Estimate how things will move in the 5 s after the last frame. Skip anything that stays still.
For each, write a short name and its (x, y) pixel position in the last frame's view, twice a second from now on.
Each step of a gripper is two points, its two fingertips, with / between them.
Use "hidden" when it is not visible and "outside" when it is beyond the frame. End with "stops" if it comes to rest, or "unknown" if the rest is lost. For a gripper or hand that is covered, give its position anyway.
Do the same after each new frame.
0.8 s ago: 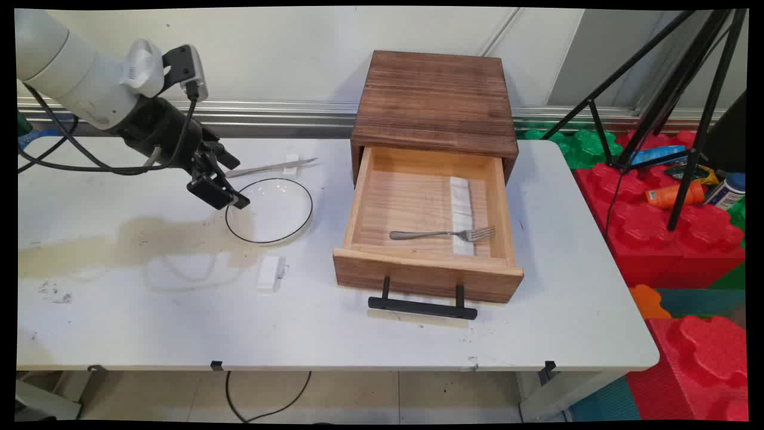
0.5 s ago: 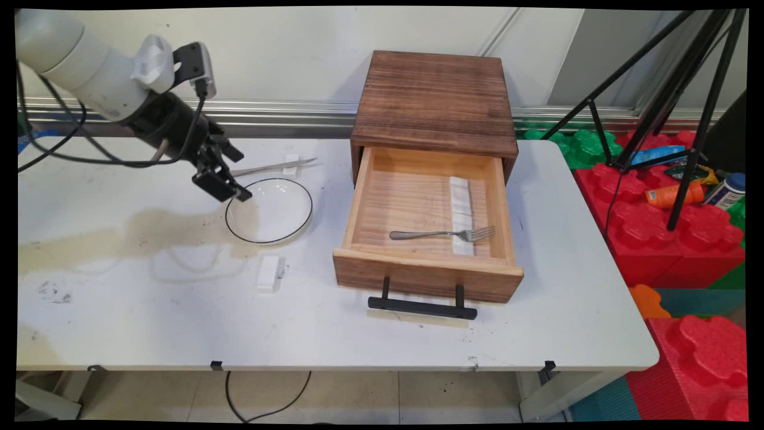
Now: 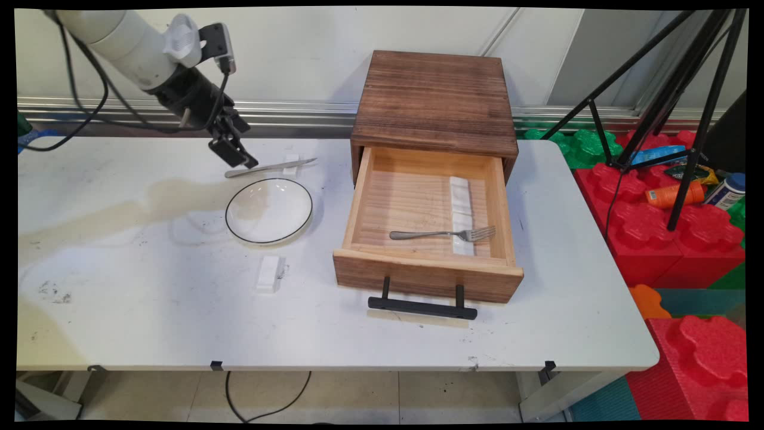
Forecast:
silver table knife: (271, 167) (271, 167) (271, 167) (271, 167) (271, 167) (271, 167) (271, 166) (267, 163) (262, 144) (275, 121) (303, 100)
robot gripper: (254, 165)/(247, 128) (258, 161)/(253, 128) (262, 158)/(259, 128) (264, 161)/(263, 133) (265, 169)/(266, 142) (269, 172)/(270, 150) (273, 171)/(273, 158) (272, 166)/(271, 159) (268, 148)/(266, 141) (283, 125)/(281, 117) (310, 104)/(308, 96)

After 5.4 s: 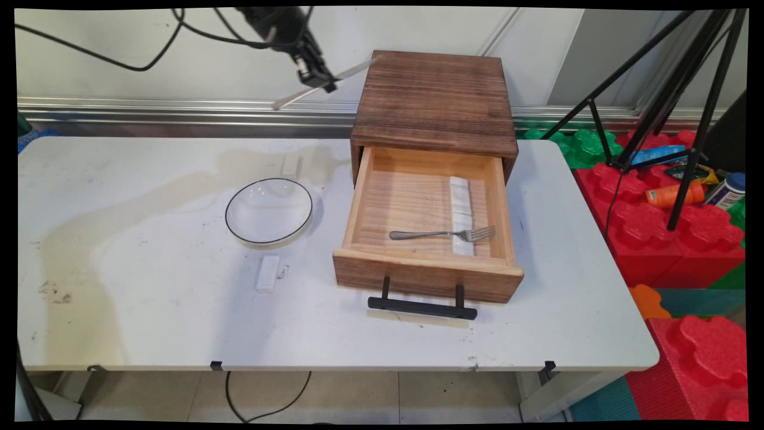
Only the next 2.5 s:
silver table knife: (325, 82) (376, 88) (419, 112) (433, 144) (436, 167) (433, 182)
robot gripper: (332, 87)/(331, 79) (379, 95)/(379, 85) (422, 120)/(422, 110) (434, 150)/(434, 141) (437, 172)/(436, 164) (434, 187)/(433, 178)

